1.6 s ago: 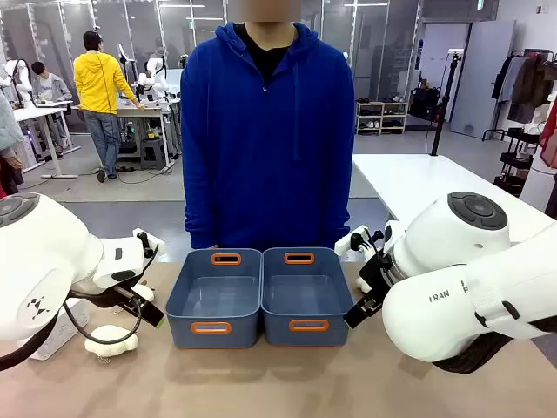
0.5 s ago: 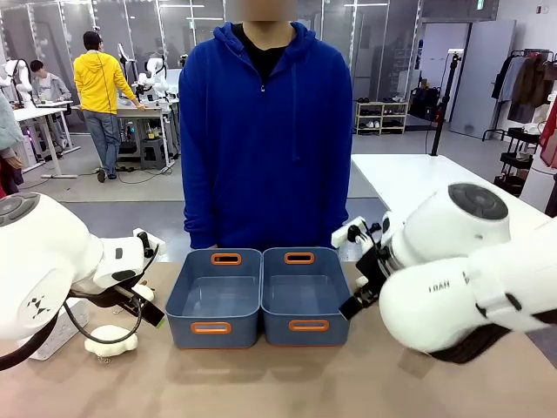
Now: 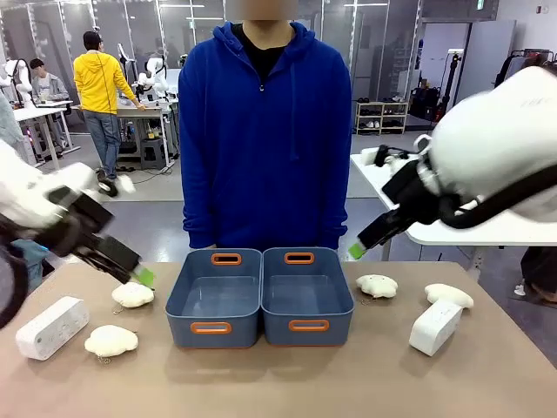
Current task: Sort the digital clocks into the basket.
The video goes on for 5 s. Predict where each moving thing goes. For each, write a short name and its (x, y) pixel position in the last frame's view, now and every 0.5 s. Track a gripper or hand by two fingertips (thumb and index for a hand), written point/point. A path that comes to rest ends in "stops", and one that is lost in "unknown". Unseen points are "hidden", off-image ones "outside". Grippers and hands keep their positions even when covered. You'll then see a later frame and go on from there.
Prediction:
white plush keychain: (133, 294) (133, 294) (133, 294) (133, 294) (135, 290) (170, 265) (290, 251) (308, 293) stops
hand on the left: (216, 266)/(209, 275) (216, 266)/(209, 275) (213, 263)/(205, 273) (192, 259)/(177, 270) (149, 279)/(120, 292) (181, 264)/(161, 279) (297, 248)/(295, 266) (312, 257)/(318, 266) (283, 227)/(287, 230) (202, 270)/(193, 279) outside
hand on the right: outside outside outside (322, 263)/(329, 272) (325, 257)/(332, 267) (337, 257)/(344, 264) (345, 258)/(351, 264) (337, 251)/(341, 257) (327, 243)/(330, 250) (331, 241)/(335, 249) (331, 246)/(334, 254)
robot's left gripper: (151, 284)/(130, 279) (54, 218)/(53, 241) outside outside stops
robot's right gripper: (377, 242)/(353, 254) (442, 227)/(432, 213) outside/(552, 214) outside/(554, 215) outside/(555, 215) outside/(555, 216) outside/(553, 218) (512, 258)/(496, 257) (462, 269)/(462, 299) (443, 287)/(455, 321) (437, 305)/(462, 339)

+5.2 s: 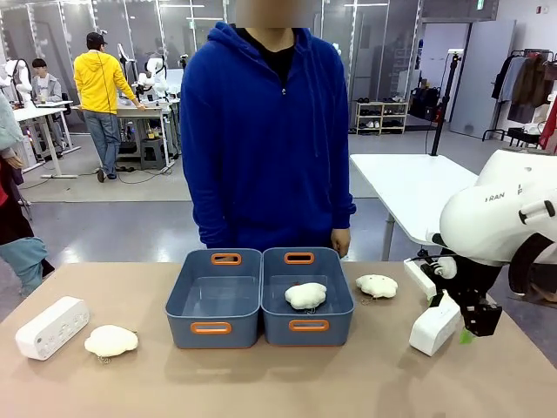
white digital clock: (436, 327) (436, 327) (436, 327) (438, 327) (440, 327) (440, 327) (440, 327) (437, 284) (332, 234) (247, 240) (229, 274)
white plush keychain: (377, 286) (377, 286) (377, 286) (359, 266) (340, 246) (311, 275) (297, 279) (300, 272) stops
hand on the left: outside (243, 259)/(235, 269) (250, 256)/(242, 266) (247, 251)/(239, 259) (244, 246)/(237, 253) (236, 248)/(229, 257) (231, 257)/(224, 266) outside outside outside outside
hand on the right: (334, 249)/(339, 258) (341, 256)/(346, 262) (351, 242)/(354, 249) (346, 243)/(354, 256) (342, 243)/(354, 262) (300, 264)/(312, 283) (308, 232)/(314, 243) (324, 223)/(327, 228) outside (332, 241)/(335, 247) (344, 258)/(350, 264)
robot's right gripper: (434, 308)/(462, 342) (426, 305)/(453, 338) (424, 325)/(441, 347) (428, 331)/(435, 342) (426, 328)/(439, 346) (426, 328)/(439, 346) (426, 328)/(439, 346) (428, 294)/(444, 312) (322, 240)/(335, 257) (238, 242)/(251, 256) (219, 276)/(231, 288)

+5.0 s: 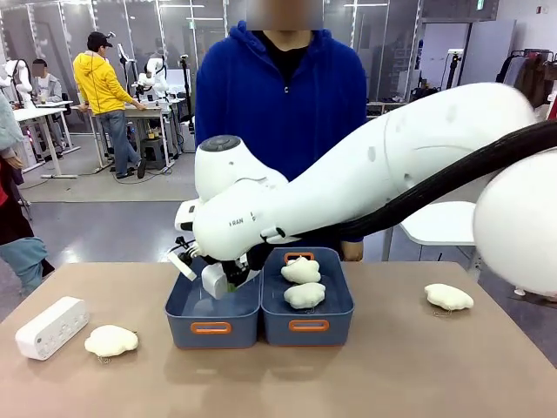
white digital clock: (229, 274) (224, 286) (225, 293) stops
white plush keychain: (111, 341) (111, 341) (111, 341) (111, 341) (111, 341) (111, 341) (111, 341) (139, 312) (158, 276) (205, 218) (242, 240)
hand on the left: outside outside outside outside outside (133, 279)/(126, 293) (139, 318)/(117, 340) (155, 301)/(144, 314) (169, 266)/(162, 280) (211, 210)/(198, 231) (245, 214)/(237, 233)
hand on the right: (344, 258)/(350, 264) (345, 260)/(352, 267) (352, 261)/(359, 269) outside outside outside (304, 250)/(308, 259) (306, 257)/(313, 266) outside (332, 260)/(339, 269) (341, 259)/(347, 267)
robot's left gripper: outside outside outside outside outside outside outside outside outside outside (31, 280)/outside
robot's right gripper: (219, 276)/(231, 288) (211, 282)/(229, 301) (212, 274)/(233, 297) (211, 274)/(233, 297) (211, 274)/(233, 297) (195, 233)/(214, 262) (305, 238)/(308, 271) (442, 261)/(421, 282) (474, 270)/(447, 284) (469, 270)/(442, 286) (470, 269)/(443, 285)

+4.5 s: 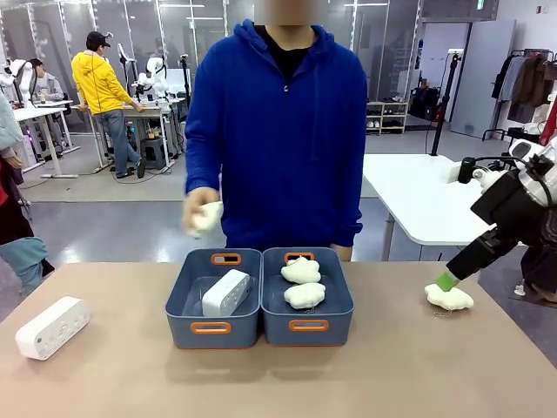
white digital clock: (52, 327) (52, 327) (52, 327) (52, 327) (52, 327) (48, 315) (59, 266) (151, 240) (197, 253) (203, 269) (205, 286)
white plush keychain: (205, 218) (242, 240) (278, 262) (308, 280) stops
white plush keychain: (449, 296) (449, 296) (449, 296) (449, 296) (449, 296) (449, 296) (449, 296) (449, 296) (446, 295) (424, 288) (381, 265)
hand on the left: (211, 210)/(198, 231) (245, 214)/(237, 233) (279, 217)/(275, 236) (289, 226)/(286, 242) (219, 253)/(211, 262) (226, 263)/(217, 273) (231, 261)/(223, 271) (261, 254)/(253, 264) (266, 248)/(259, 256) (262, 246)/(256, 253) (258, 248)/(251, 257)
hand on the right: (332, 260)/(339, 269) (341, 259)/(347, 267) (349, 258)/(354, 265) (352, 257)/(356, 263) (337, 254)/(342, 261) (332, 246)/(337, 256) (341, 250)/(345, 260) (366, 258)/(374, 263) (415, 265)/(435, 271) (408, 276)/(424, 292) (375, 253)/(390, 269)
robot's left gripper: outside (31, 280)/outside (55, 308)/(18, 302) (62, 322)/(26, 315) (55, 332)/(44, 330) (55, 326)/(37, 321) (65, 264)/(46, 266) (178, 239)/(159, 243) (209, 254)/(192, 252) (214, 267)/(194, 264) (217, 263)/(191, 260)

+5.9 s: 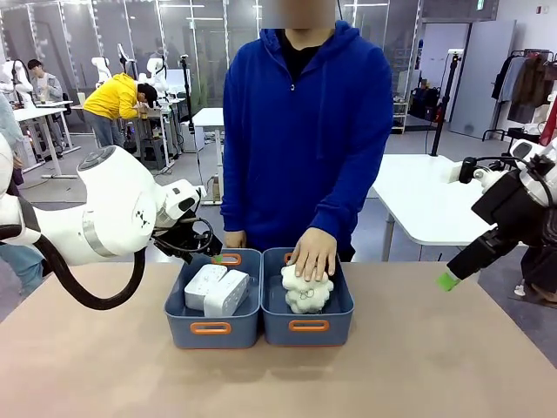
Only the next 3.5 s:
white plush keychain: (308, 281) (325, 291) (326, 299) stops
hand on the left: (244, 246)/(237, 256) (232, 257)/(224, 267) outside outside outside (243, 248)/(235, 257) (237, 253)/(229, 263) (226, 257)/(218, 266)
hand on the right: (287, 264)/(298, 276) (336, 220)/(363, 228) (350, 227)/(353, 238) (336, 234)/(339, 242) (338, 248)/(343, 256) (340, 259)/(347, 267) (339, 259)/(345, 267) (329, 260)/(336, 269)
robot's left gripper: (218, 259)/(191, 258) (206, 231)/(182, 237) (95, 220)/(87, 238) (35, 235)/(37, 257) (31, 231)/(33, 253) stops

